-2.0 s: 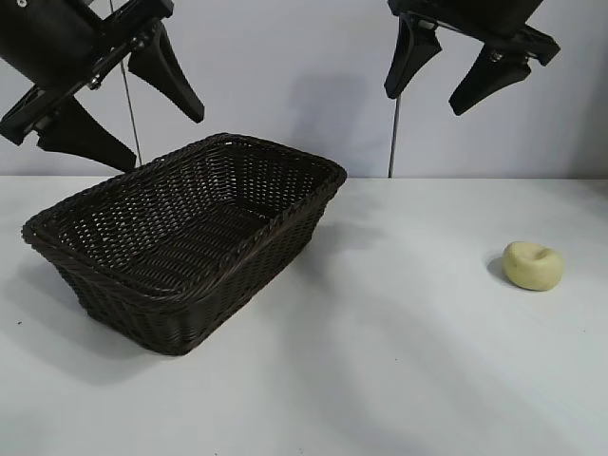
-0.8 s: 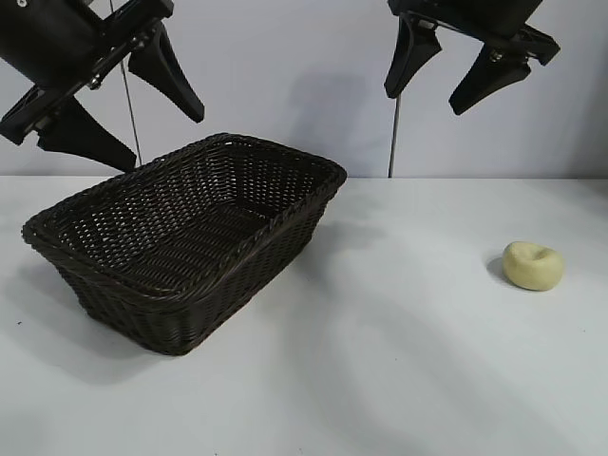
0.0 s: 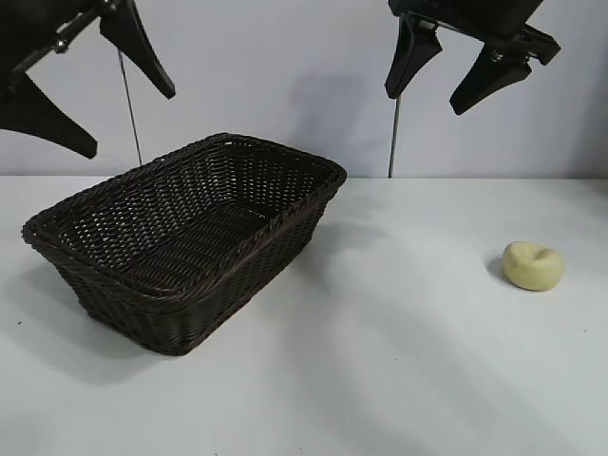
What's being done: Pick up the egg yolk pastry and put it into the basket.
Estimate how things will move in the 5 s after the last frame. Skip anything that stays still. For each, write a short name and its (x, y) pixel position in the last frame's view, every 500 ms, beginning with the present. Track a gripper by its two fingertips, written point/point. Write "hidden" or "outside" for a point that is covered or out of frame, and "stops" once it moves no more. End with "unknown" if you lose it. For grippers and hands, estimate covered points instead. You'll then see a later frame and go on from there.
dark wicker basket: (186, 241) (186, 241) (186, 241) (186, 241) (186, 241) (188, 241) (195, 242) (211, 236) (238, 237) (261, 242) (263, 257)
robot's left gripper: (81, 156)/(141, 117) (22, 225)/(89, 185) (24, 259)/(84, 212) (47, 309)/(103, 265) (66, 328)/(110, 293) (83, 313)/(97, 302) (84, 310)/(94, 302) (86, 259)/(98, 253) (139, 240)/(149, 237) (165, 216)/(174, 214) (164, 249)/(172, 247)

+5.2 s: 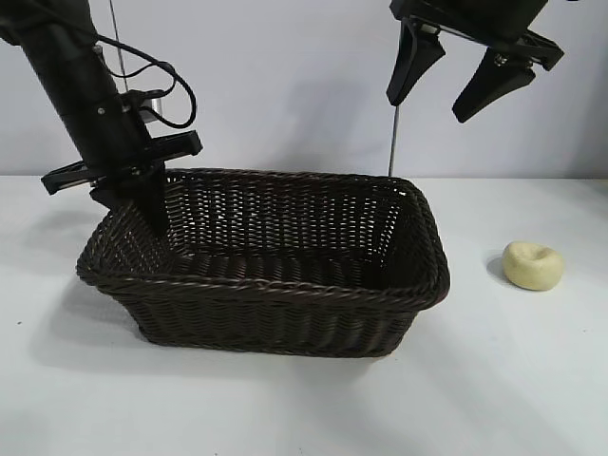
robot's left gripper: (164, 248)/(172, 247) (147, 245)/(188, 235) (114, 141)/(159, 131) (111, 101)/(159, 78) (153, 144)/(197, 116) (158, 151)/(201, 124) stops
robot's right gripper: (400, 117)/(443, 129) (400, 117)/(444, 129) (400, 117)/(444, 129) (400, 118)/(444, 130) (400, 118)/(444, 130) (406, 121)/(450, 132) (466, 146)/(515, 147) (514, 197)/(564, 204) (513, 257)/(563, 263) (528, 274)/(572, 277) (547, 274)/(550, 274)

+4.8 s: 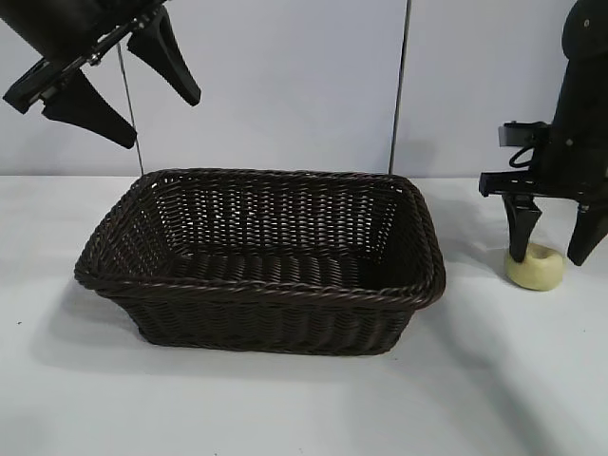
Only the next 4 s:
pale yellow egg yolk pastry: (534, 266) (536, 254) (536, 192) (493, 123) (391, 144) (340, 210) (331, 265) stops
robot's right gripper: (538, 273)/(559, 275) (545, 268)/(547, 268) (537, 145)/(539, 146) (444, 139)/(446, 139) (350, 168)/(352, 169) (327, 212)/(348, 215) (343, 168)/(389, 177) (428, 115)/(473, 132) (425, 112)/(469, 130)

